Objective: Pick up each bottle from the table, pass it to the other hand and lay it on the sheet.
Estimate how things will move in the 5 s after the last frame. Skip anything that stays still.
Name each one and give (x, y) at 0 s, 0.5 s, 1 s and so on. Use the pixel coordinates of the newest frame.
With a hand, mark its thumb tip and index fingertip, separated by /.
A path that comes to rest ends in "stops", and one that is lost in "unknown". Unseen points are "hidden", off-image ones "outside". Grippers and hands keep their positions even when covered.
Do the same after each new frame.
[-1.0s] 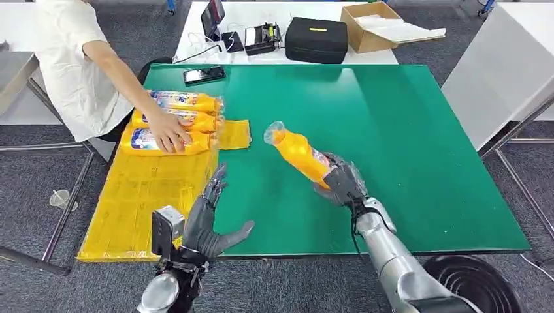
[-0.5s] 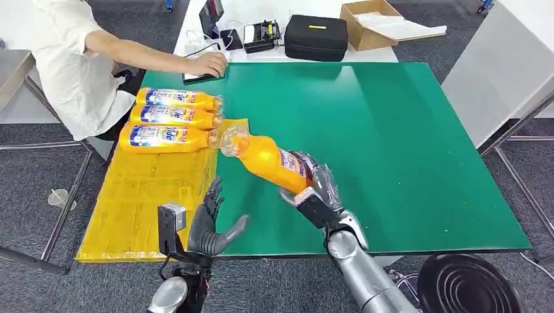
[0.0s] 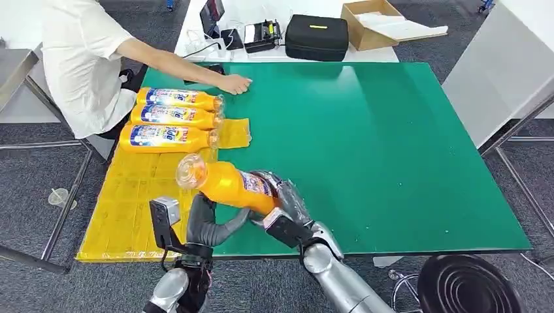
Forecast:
orange detergent bottle: (232, 186) (218, 189) (216, 186) (185, 181) (160, 179) (175, 189) (189, 198) (201, 193) stops
left robot hand: (248, 210)/(210, 169) (245, 198)/(213, 156) (243, 195)/(227, 164) (215, 184)/(197, 165) (190, 178)/(172, 165) (198, 190)/(189, 171) (206, 202)/(207, 178) (212, 201)/(219, 172) (214, 198)/(225, 173) (217, 204)/(210, 172) (221, 212)/(190, 170)
right robot hand: (252, 219)/(250, 172) (238, 221)/(236, 174) (232, 224)/(233, 168) (243, 226)/(258, 169) (258, 222)/(283, 171) (257, 220)/(282, 170) (256, 217)/(281, 168) (259, 214)/(287, 167) (262, 213)/(290, 165) (270, 212)/(306, 167) (280, 210)/(324, 170)

